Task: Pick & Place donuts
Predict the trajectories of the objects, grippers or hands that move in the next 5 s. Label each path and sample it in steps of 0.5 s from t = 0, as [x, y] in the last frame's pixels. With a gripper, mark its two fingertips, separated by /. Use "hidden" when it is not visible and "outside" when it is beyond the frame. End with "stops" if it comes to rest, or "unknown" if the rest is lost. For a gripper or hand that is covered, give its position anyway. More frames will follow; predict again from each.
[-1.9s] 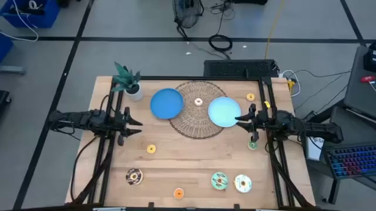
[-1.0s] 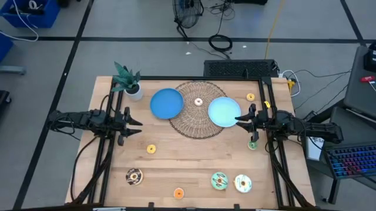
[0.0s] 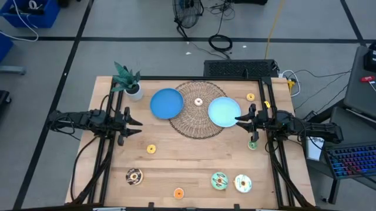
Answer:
robot's right gripper: [235, 122]/[235, 119] [235, 122]/[235, 119] [235, 122]/[235, 119] [236, 122]/[236, 119] [241, 101]/[244, 98] [242, 91]/[250, 87] [248, 98]/[256, 95] stops

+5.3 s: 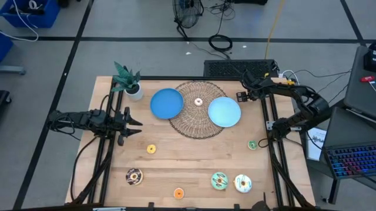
small yellow donut: hidden hidden hidden hidden [234, 90] [226, 97] [224, 102] [229, 106] [235, 109] [233, 110] hidden
robot's right gripper: [246, 97]/[254, 95] [246, 97]/[254, 95] [248, 97]/[253, 96] [245, 94]/[250, 93] [233, 90]/[237, 88] [223, 99]/[226, 95] [221, 105]/[223, 101] [230, 108]/[233, 105] [233, 111]/[236, 107] [231, 110]/[236, 105] [222, 117]/[226, 110]

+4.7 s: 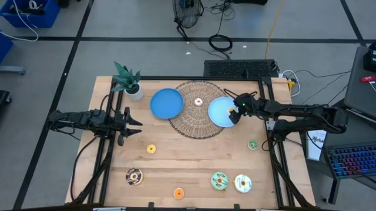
robot's right gripper: [229, 110]/[235, 104] [220, 124]/[222, 118] [233, 149]/[235, 144] [248, 143]/[256, 138] [250, 142]/[258, 138] [248, 143]/[256, 138] [248, 144]/[256, 139] [250, 145]/[259, 140] [250, 146]/[258, 141] [244, 148]/[249, 144] [236, 148]/[241, 144]

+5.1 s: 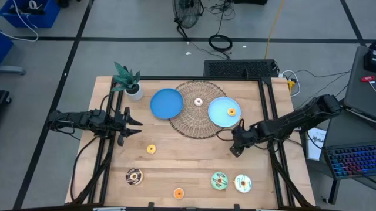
small green donut: hidden [219, 145] [219, 142] [221, 132] [234, 104] [246, 90] [245, 91] [251, 89] [259, 89] [252, 100] [251, 103]
robot's right gripper: [232, 148]/[236, 144] [218, 148]/[218, 142] [214, 148]/[212, 140] [221, 132]/[221, 124] [231, 105]/[235, 98] [243, 91]/[250, 87] [239, 94]/[245, 88] [251, 89]/[256, 84] [260, 89]/[265, 85] [254, 97]/[257, 92] [247, 117]/[247, 110]

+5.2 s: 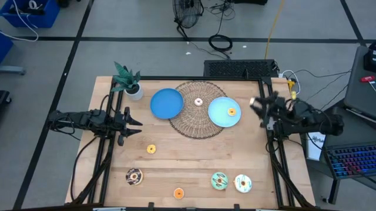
small green donut: [252, 101] [264, 84] [250, 83] [222, 97] [222, 104] hidden hidden [226, 118] stops
robot's right gripper: [252, 102]/[254, 96] [269, 81]/[275, 78] [246, 80]/[253, 75] [218, 99]/[222, 95] [219, 115]/[223, 110] [224, 120]/[228, 115] [223, 120]/[228, 114] [223, 118]/[228, 111] [230, 112]/[235, 106] [231, 108]/[235, 101] [223, 103]/[225, 96]

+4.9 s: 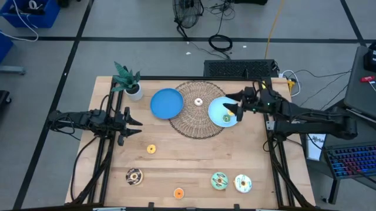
robot's right gripper: [223, 102]/[226, 95] [225, 106]/[227, 99] [227, 108]/[229, 100] [217, 101]/[222, 94] [199, 101]/[204, 93] [197, 102]/[203, 95] [196, 104]/[202, 96] stops

